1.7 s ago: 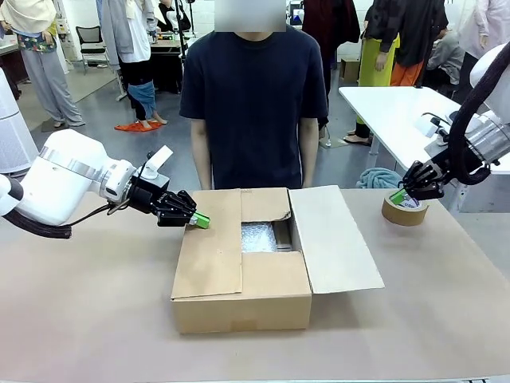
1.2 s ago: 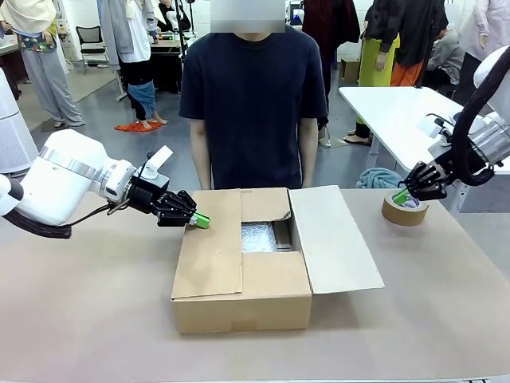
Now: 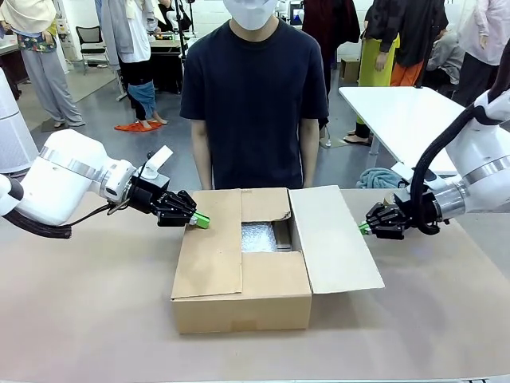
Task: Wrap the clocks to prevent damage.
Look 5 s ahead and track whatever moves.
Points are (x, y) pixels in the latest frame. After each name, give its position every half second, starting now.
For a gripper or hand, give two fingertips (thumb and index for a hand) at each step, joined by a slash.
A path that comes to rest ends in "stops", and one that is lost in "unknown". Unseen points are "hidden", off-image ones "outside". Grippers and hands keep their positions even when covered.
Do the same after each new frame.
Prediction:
brown cardboard box: (258, 257) (258, 256) (256, 256) (254, 255) (252, 255) (246, 257) (244, 260) stops
roll of brown packing tape: (404, 209) (404, 209) (404, 209) (404, 209) (404, 209) (404, 209) (404, 209) (404, 209) (404, 209) (349, 168) (289, 141)
hand on the left: outside outside outside outside outside outside outside outside outside (254, 152)/(246, 160) (256, 131)/(254, 139)
hand on the right: outside outside outside outside outside outside outside (382, 192)/(398, 195) (393, 215)/(410, 203) (343, 158)/(356, 166) (290, 125)/(295, 136)
robot's right gripper: (354, 233)/(354, 233) (347, 225)/(348, 226) (335, 217)/(335, 217) (325, 201)/(325, 202) (317, 203)/(317, 203) (293, 211)/(294, 211) (277, 233)/(277, 233) stops

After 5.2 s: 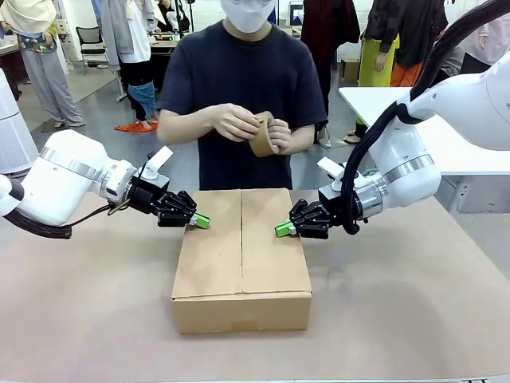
roll of brown packing tape: (265, 134) (243, 158) (240, 180) (238, 183) (239, 192) (241, 204) (240, 208) (239, 209) (238, 198) (236, 183) (235, 177)
hand on the left: (257, 118)/(260, 125) (233, 147)/(237, 156) (229, 184)/(232, 192) (235, 217)/(235, 230) (238, 255)/(236, 270) (239, 294)/(236, 310) (242, 304)/(238, 318) (254, 299)/(245, 313) (267, 286)/(250, 309) (275, 276)/(249, 310) (273, 276)/(249, 310)
hand on the right: (268, 117)/(269, 126) (245, 128)/(253, 140) (238, 151)/(251, 163) (234, 155)/(249, 168) (238, 167)/(254, 183) (245, 181)/(260, 200) (241, 185)/(257, 204) (236, 183)/(253, 201) (233, 173)/(250, 189) (233, 160)/(248, 174) (233, 156)/(246, 166)

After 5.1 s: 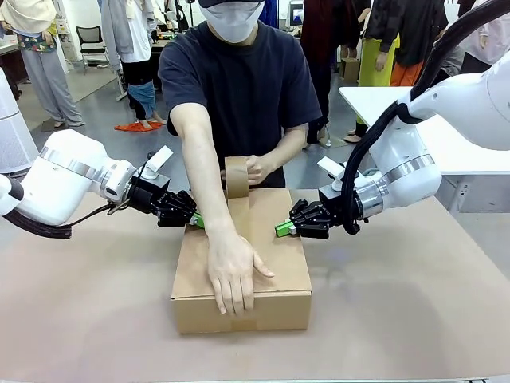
roll of brown packing tape: (236, 177) (232, 164) (237, 167) (237, 172) (237, 178) (249, 184) (310, 194) (370, 204) (406, 211) stops
hand on the left: (273, 276)/(249, 310) (273, 274)/(249, 310) (273, 274)/(249, 309) (265, 244)/(250, 273) (257, 215)/(251, 238) (249, 190)/(251, 208) (240, 185)/(246, 198) (231, 179)/(241, 187) (226, 176)/(237, 181) outside outside
hand on the right: (237, 159)/(247, 167) (229, 146)/(241, 155) (234, 153)/(246, 162) (235, 159)/(247, 168) (235, 166)/(247, 174) (247, 173)/(259, 180) (302, 185)/(316, 188) (357, 196)/(373, 196) (390, 203)/(407, 200) outside outside
robot's left gripper: (208, 224)/(208, 224) (208, 224)/(208, 224) (208, 224)/(208, 224) (208, 224)/(208, 224) (208, 224)/(208, 224) (208, 225)/(208, 225) (208, 225)/(208, 225) (208, 225)/(209, 225) (208, 225)/(209, 224) (203, 220)/(203, 220) (140, 199)/(140, 199)
robot's right gripper: (277, 231)/(277, 231) (277, 231)/(277, 231) (277, 231)/(277, 231) (277, 231)/(277, 231) (277, 231)/(277, 231) (277, 231)/(277, 231) (277, 231)/(277, 231) (277, 231)/(277, 231) (277, 230)/(277, 231) (280, 227)/(280, 227) (320, 205)/(321, 206)

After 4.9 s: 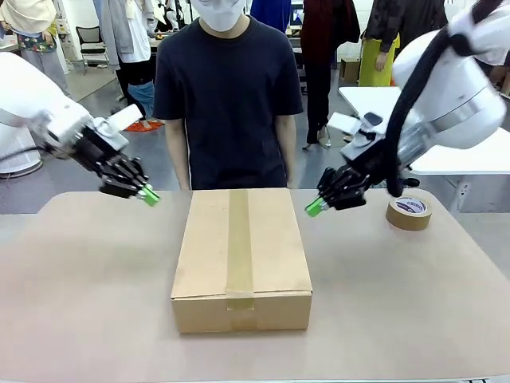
brown cardboard box: (241, 262) (241, 261) (241, 260) (241, 259) (235, 209) (277, 174) (331, 143) (384, 112) (406, 112) (424, 119) (429, 123)
hand on the left: outside outside outside (192, 189)/(185, 211) (201, 153)/(191, 170) (247, 135)/(246, 148) (302, 122)/(313, 131) (358, 109)/(381, 114) (394, 110)/(410, 115) (406, 115)/(422, 122) (411, 120)/(426, 130)
hand on the right: outside outside outside (282, 182)/(293, 205) (278, 153)/(289, 172) (295, 132)/(306, 147) (318, 112)/(328, 122) (341, 93)/(351, 98) outside (393, 98)/(401, 102) (396, 105)/(404, 109)
robot's left gripper: (154, 203)/(154, 202) (106, 185)/(106, 185) (114, 191)/(114, 191) (113, 189)/(113, 188) (113, 188)/(113, 188) (101, 188)/(116, 172) (94, 183)/(114, 161) (90, 184)/(112, 162) (88, 183)/(111, 161) (87, 183)/(110, 161) (116, 142)/(121, 128)
robot's right gripper: (311, 212)/(311, 212) (351, 183)/(351, 183) (349, 186)/(349, 186) (350, 185)/(350, 185) (349, 185)/(349, 185) (354, 168)/(361, 188) (362, 166)/(368, 186) (363, 166)/(373, 190) (362, 168)/(372, 192) (362, 168)/(372, 192) (375, 143)/(370, 158)

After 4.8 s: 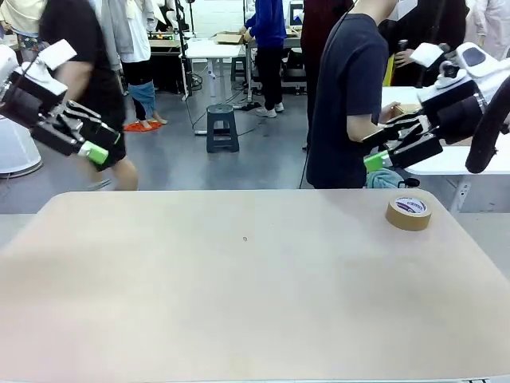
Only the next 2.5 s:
robot's left gripper: (103, 163)/(117, 143) (124, 150)/(128, 137) (98, 171)/(109, 156) stops
robot's right gripper: (365, 149)/(367, 168) (385, 155)/(376, 169) (396, 145)/(387, 160) stops

